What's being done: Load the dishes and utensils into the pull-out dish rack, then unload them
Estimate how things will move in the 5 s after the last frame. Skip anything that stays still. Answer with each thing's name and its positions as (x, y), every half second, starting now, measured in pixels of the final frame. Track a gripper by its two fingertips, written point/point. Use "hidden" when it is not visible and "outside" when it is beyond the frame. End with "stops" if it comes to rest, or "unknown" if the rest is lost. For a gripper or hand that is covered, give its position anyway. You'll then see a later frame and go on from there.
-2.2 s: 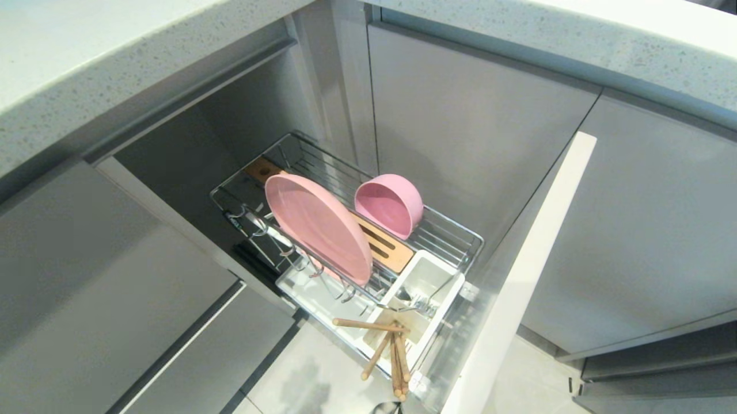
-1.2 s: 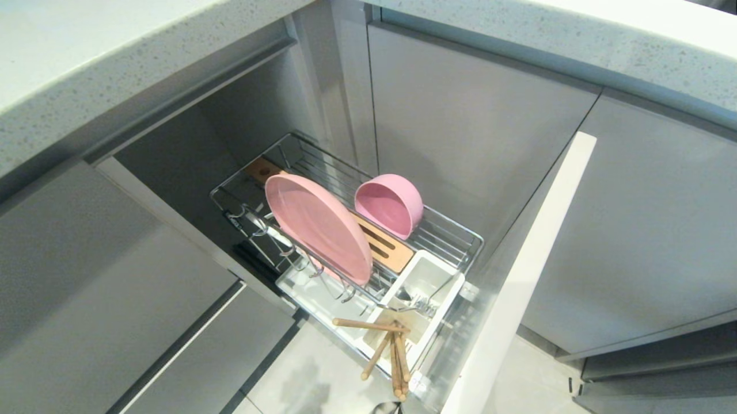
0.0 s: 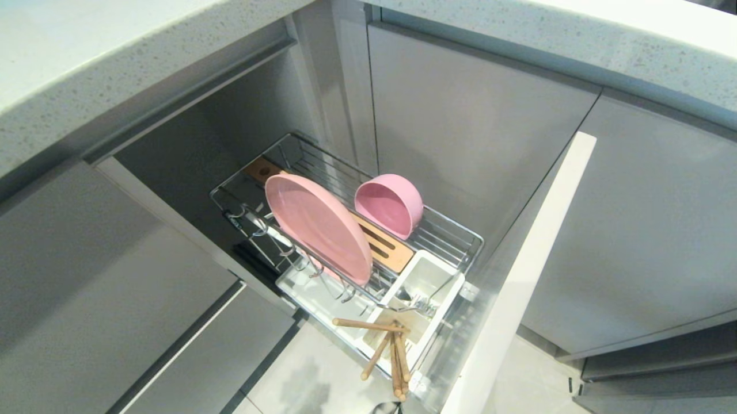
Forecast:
robot's left gripper: outside outside outside outside outside outside outside (120, 1)/(121, 0) (263, 114)/(264, 114) (344, 198)/(345, 197) (316, 214)/(365, 201)

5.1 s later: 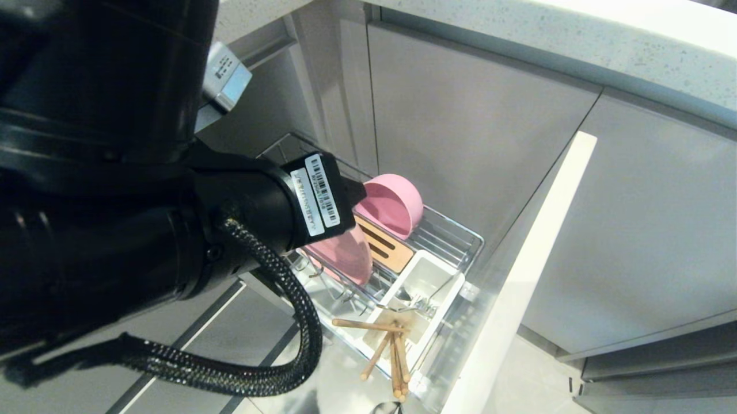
pink plate: (319, 229) (319, 229) (319, 229) (319, 228) (319, 224) (326, 213) (345, 179) (350, 97) (335, 12) hidden hidden
robot's left gripper: (310, 213)/(365, 198) (284, 211)/(351, 190) (297, 219)/(365, 194) (312, 219)/(355, 205) (329, 213)/(340, 209) (351, 189)/(355, 188) (386, 168)/(391, 166) (408, 56)/(414, 52) outside outside outside

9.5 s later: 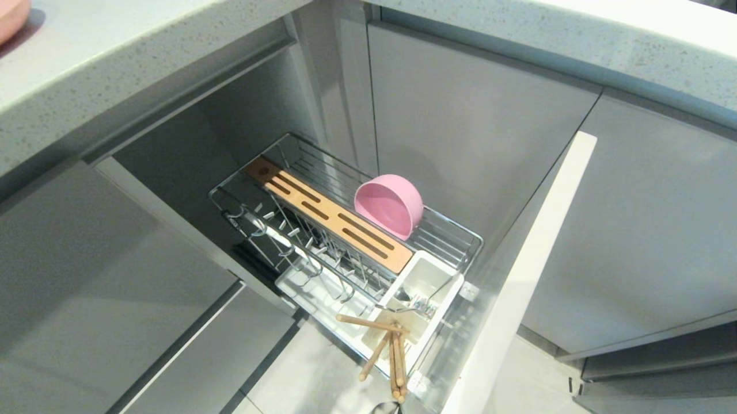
robot's left gripper: outside outside outside outside outside outside outside outside (253, 70)/(253, 68) (309, 125)/(310, 124) (352, 175)/(353, 174)

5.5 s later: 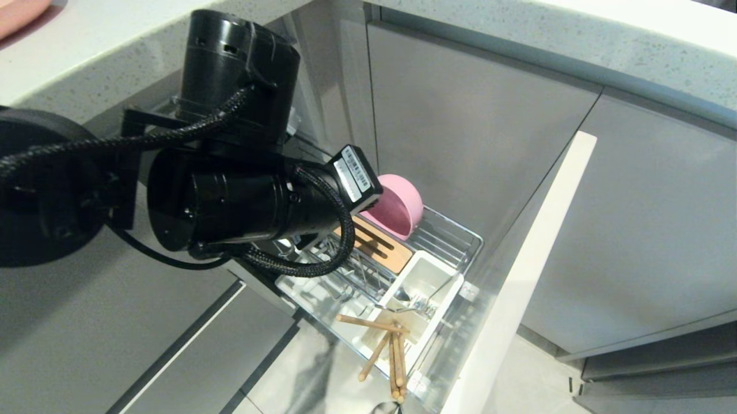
pink bowl: (388, 206) (388, 206) (388, 206) (388, 206) (388, 206) (388, 206) (378, 200) (372, 190) (361, 163) (282, 71) (219, 2)
robot's left gripper: (377, 206)/(378, 205) (382, 223)/(392, 217) (371, 214)/(411, 190) (385, 216)/(434, 191) (386, 207)/(438, 184) (394, 204)/(430, 187) (412, 194)/(413, 193) (411, 180)/(412, 179) (402, 140)/(404, 139) (343, 15)/(345, 13) outside

